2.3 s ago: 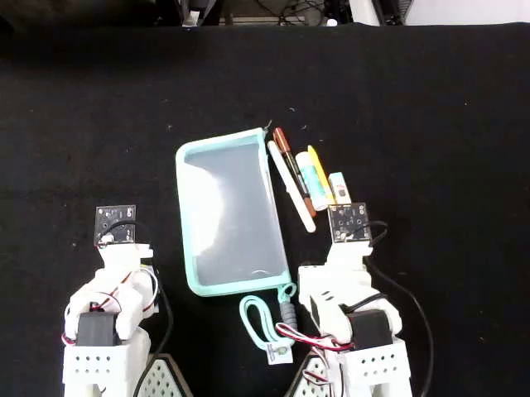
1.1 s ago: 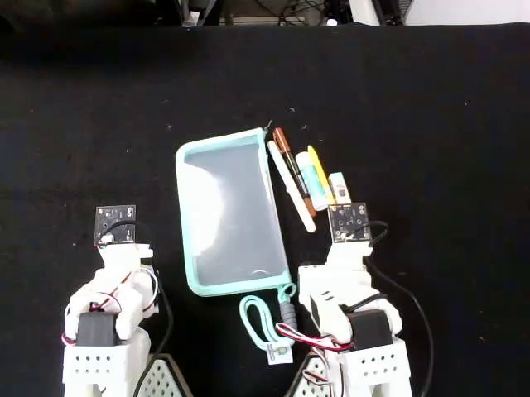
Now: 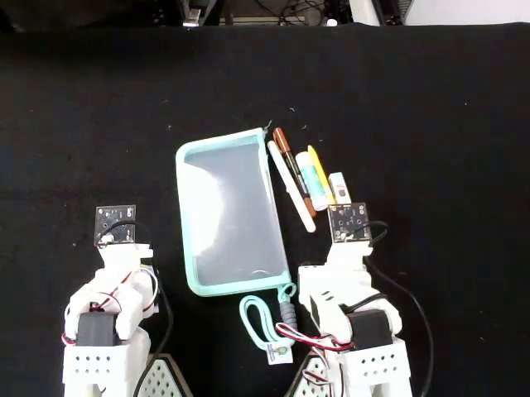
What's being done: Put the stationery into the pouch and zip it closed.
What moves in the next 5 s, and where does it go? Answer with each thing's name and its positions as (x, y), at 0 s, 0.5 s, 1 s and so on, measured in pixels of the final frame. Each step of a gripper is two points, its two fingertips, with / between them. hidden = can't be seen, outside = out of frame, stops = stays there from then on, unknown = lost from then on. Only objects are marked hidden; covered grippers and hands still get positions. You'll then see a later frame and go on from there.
translucent mint zipper pouch: (231, 213) (230, 213) (225, 213) (225, 213) (225, 213) (225, 213) (225, 213) (225, 213) (219, 197) (208, 171) (207, 170)
right gripper: (325, 270)/(336, 268) (318, 271)/(329, 269) (289, 275)/(299, 270) (295, 252)/(306, 246) (315, 210)/(329, 203) (312, 207)/(328, 198) (277, 260)/(294, 247) (259, 295)/(275, 280) (258, 283)/(274, 268) (253, 257)/(270, 243) (249, 268)/(266, 253)

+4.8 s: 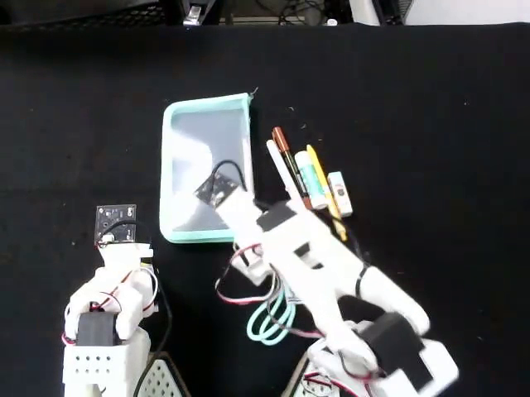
translucent mint zipper pouch: (207, 170) (207, 170) (206, 173) (205, 170) (204, 153) (206, 145) (212, 139) (202, 139) (196, 144) (195, 146) (200, 144)
left gripper: (135, 270)/(146, 268) (135, 270)/(146, 268) (135, 270)/(146, 268) (120, 241)/(131, 240) (114, 211)/(141, 200) (139, 202)/(160, 201) (166, 204)/(187, 204) (182, 211)/(200, 214) (156, 203)/(184, 203) (159, 203)/(187, 204) (160, 201)/(189, 202)
right gripper: (248, 261)/(265, 246) (251, 277)/(267, 263) (249, 274)/(260, 264) (250, 253)/(260, 245) (251, 222)/(261, 214) (253, 217)/(263, 209) (259, 208)/(269, 202) (234, 209)/(245, 200) (213, 230)/(222, 221) stops

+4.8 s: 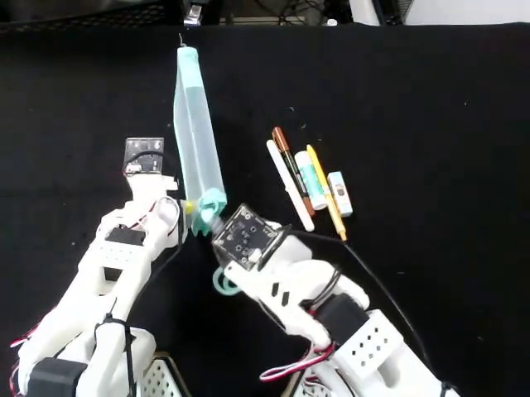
translucent mint zipper pouch: (198, 144) (203, 145) (208, 146) (213, 147) (208, 152) (205, 160) (201, 167) (201, 162) (207, 167) (209, 177) (207, 184)
left gripper: (164, 203)/(191, 205) (153, 198)/(186, 198) (142, 194)/(180, 190) (132, 189)/(175, 183) (138, 204)/(174, 199) (123, 208)/(161, 201) (108, 212)/(148, 203) (135, 206)/(174, 199) (146, 198)/(184, 198) (152, 199)/(190, 199) (158, 209)/(196, 207)
right gripper: (214, 232)/(223, 222) (214, 235)/(223, 226) (214, 238)/(223, 229) (214, 241)/(223, 232) (212, 235)/(221, 225) (216, 239)/(225, 229) (220, 243)/(229, 233) (220, 231)/(228, 221) (222, 229)/(230, 219) (219, 250)/(226, 239) (215, 269)/(222, 258)

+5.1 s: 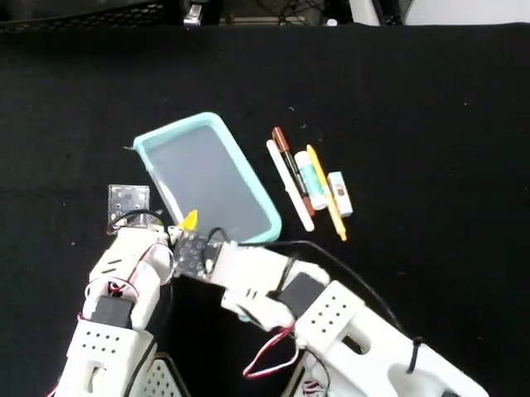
translucent mint zipper pouch: (207, 184) (212, 186) (213, 182) (205, 166) (201, 157) (200, 155) (198, 155) stops
left gripper: (160, 212)/(197, 210) (175, 220)/(211, 221) (181, 222)/(217, 222) (182, 232)/(220, 235) (169, 225)/(213, 224) (165, 223)/(211, 220) (162, 223)/(207, 221) (153, 218)/(198, 215) (115, 212)/(161, 200) (103, 210)/(150, 195) (103, 209)/(149, 194)
right gripper: (215, 269)/(222, 257) (232, 272)/(239, 261) (241, 263)/(249, 253) (232, 243)/(241, 233) (227, 236)/(237, 227) (225, 237)/(235, 227) (221, 237)/(235, 224) (220, 239)/(242, 217) (221, 243)/(247, 219) (221, 264)/(244, 239) (231, 273)/(253, 248)

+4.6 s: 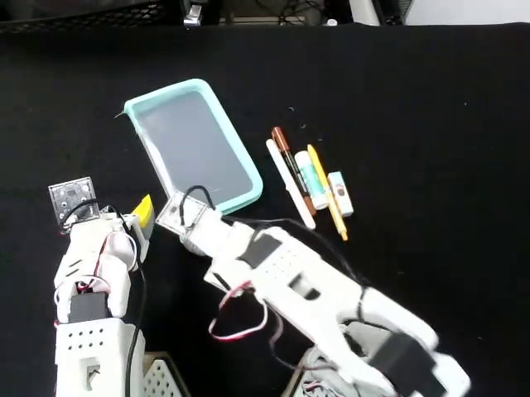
translucent mint zipper pouch: (193, 153) (195, 156) (196, 158) (197, 160) (197, 160) (197, 162) (197, 163) (198, 172) stops
right gripper: (221, 270)/(243, 244) (234, 274)/(256, 249) (247, 279)/(269, 255) (249, 278)/(271, 254) (237, 269)/(258, 245) (233, 268)/(253, 246) (229, 267)/(247, 246) (241, 278)/(257, 260) (245, 275)/(263, 256) stops

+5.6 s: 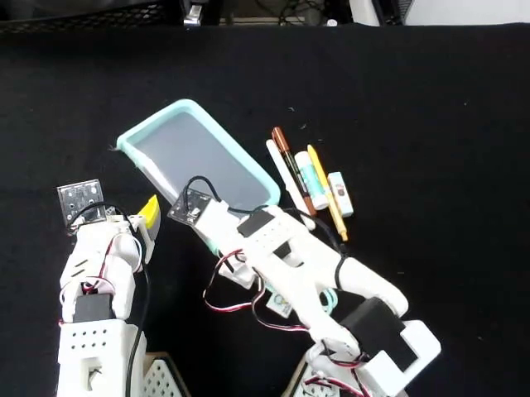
translucent mint zipper pouch: (199, 175) (193, 171) (195, 162) (195, 160) (195, 159) (193, 157) (196, 162) (201, 172) (202, 181) (194, 177) (191, 178)
left gripper: (109, 209)/(156, 194) (129, 222)/(172, 212) (147, 225)/(190, 219) (156, 225)/(198, 224) (167, 223)/(211, 225) (166, 219)/(210, 221) (156, 206)/(189, 207) (146, 189)/(161, 190) (134, 181)/(142, 183) (122, 180)/(130, 182) (120, 180)/(128, 182)
right gripper: (240, 271)/(252, 260) (226, 247)/(236, 237) (228, 232)/(238, 222) (229, 230)/(239, 220) (229, 229)/(239, 219) (229, 229)/(239, 219) (231, 230)/(241, 220) (234, 230)/(243, 221) (254, 226)/(263, 217) (270, 210)/(280, 202) (267, 212)/(277, 203)

